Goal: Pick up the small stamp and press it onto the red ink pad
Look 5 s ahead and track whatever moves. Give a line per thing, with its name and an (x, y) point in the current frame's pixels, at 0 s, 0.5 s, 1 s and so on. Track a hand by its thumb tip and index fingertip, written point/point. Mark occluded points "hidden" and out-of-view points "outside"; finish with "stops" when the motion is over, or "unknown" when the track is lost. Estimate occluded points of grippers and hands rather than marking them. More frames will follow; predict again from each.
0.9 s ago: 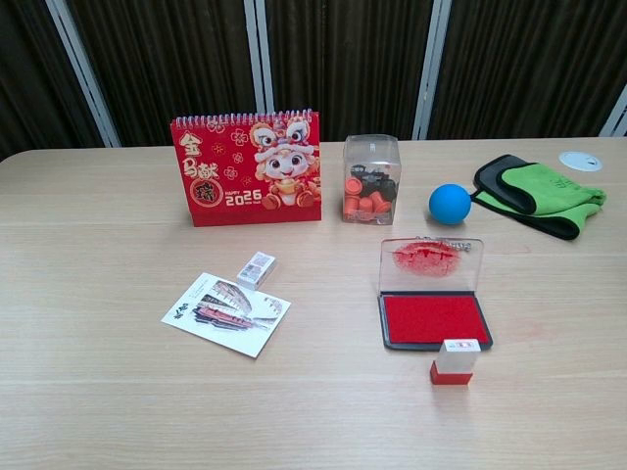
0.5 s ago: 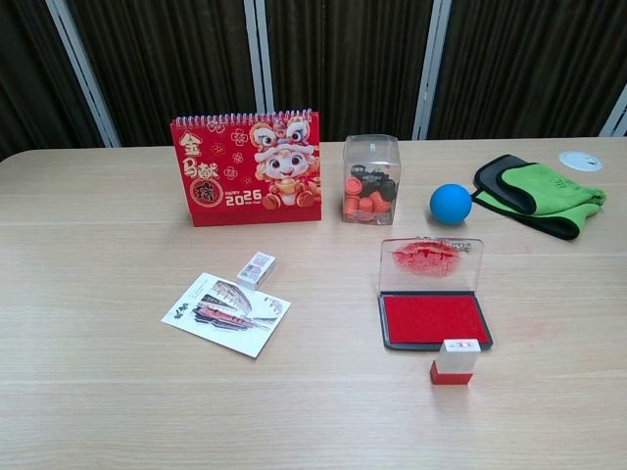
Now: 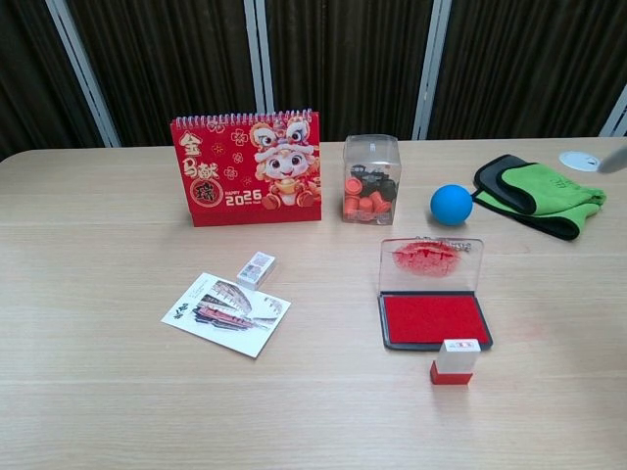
small white stamp with red base: (455, 362) (455, 362) (455, 362) (455, 362) (454, 357) (453, 317) (454, 271) (453, 290) (453, 305) (455, 309) (462, 299)
grey five-fingered robot hand: (625, 245)/(601, 169) (552, 337)/(496, 274) (492, 368)/(453, 329) (471, 369)/(443, 340) (462, 361)/(448, 342) (458, 318)/(448, 302) (461, 270)/(454, 254) (458, 287)/(452, 272) (457, 303)/(450, 287) (459, 309)/(453, 293) (468, 301)/(462, 284)

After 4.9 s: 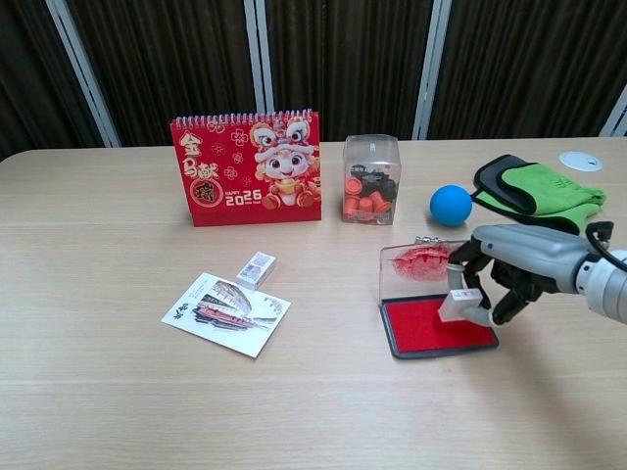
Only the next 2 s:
small white stamp with red base: (458, 310) (481, 254) (526, 280) (563, 302) (568, 307)
grey five-fingered robot hand: (462, 312)/(457, 296) (488, 254)/(484, 235) (532, 280)/(527, 263) (571, 304)/(563, 286) (583, 311)/(567, 291)

